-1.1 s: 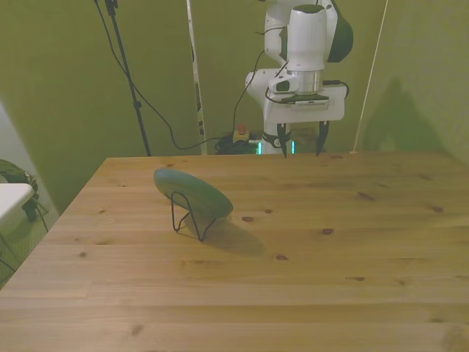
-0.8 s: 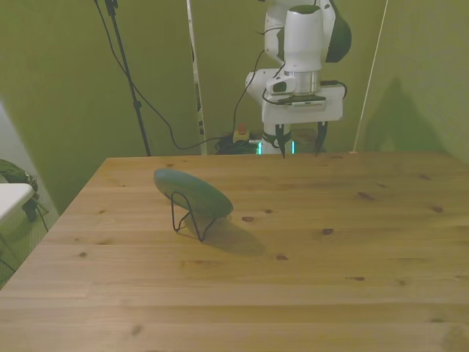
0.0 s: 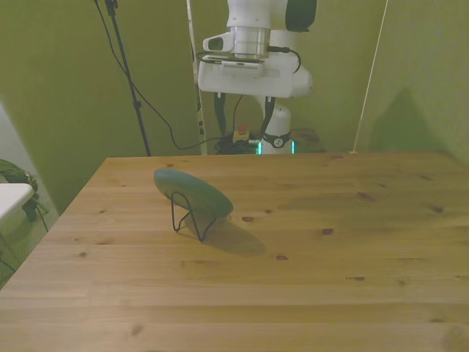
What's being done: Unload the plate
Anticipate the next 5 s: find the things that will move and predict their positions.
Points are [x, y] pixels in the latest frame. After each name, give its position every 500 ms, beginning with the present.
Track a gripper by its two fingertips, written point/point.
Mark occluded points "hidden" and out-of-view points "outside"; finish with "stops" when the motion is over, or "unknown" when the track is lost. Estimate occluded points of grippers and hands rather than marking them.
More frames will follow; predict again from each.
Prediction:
green plate: [193, 194] [193, 194] [193, 194] [193, 194] [193, 194] [193, 194] [193, 194] [198, 194] [205, 195] [212, 196] [221, 193]
black wire plate stand: [198, 216] [198, 216] [198, 216] [198, 216] [198, 216] [198, 216] [198, 216] [204, 215] [213, 214] [222, 213] [220, 216]
gripper: [224, 132]/[258, 136] [205, 123]/[240, 126] [171, 120]/[210, 122] [144, 137]/[184, 138] [142, 157]/[181, 156] [145, 172]/[184, 170] [145, 180]/[184, 178] [150, 181]/[182, 179] [171, 183]/[183, 182] [180, 181]/[181, 181] [185, 175]/[185, 175]

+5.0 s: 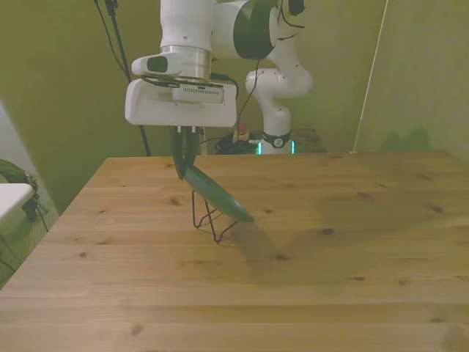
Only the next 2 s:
green plate: [218, 194] [256, 189] [303, 251] [308, 255] [308, 257]
gripper: [184, 176]/[184, 176] [222, 171]/[222, 171] [264, 229]/[264, 229] [264, 243]/[264, 243] [262, 242]/[263, 242]

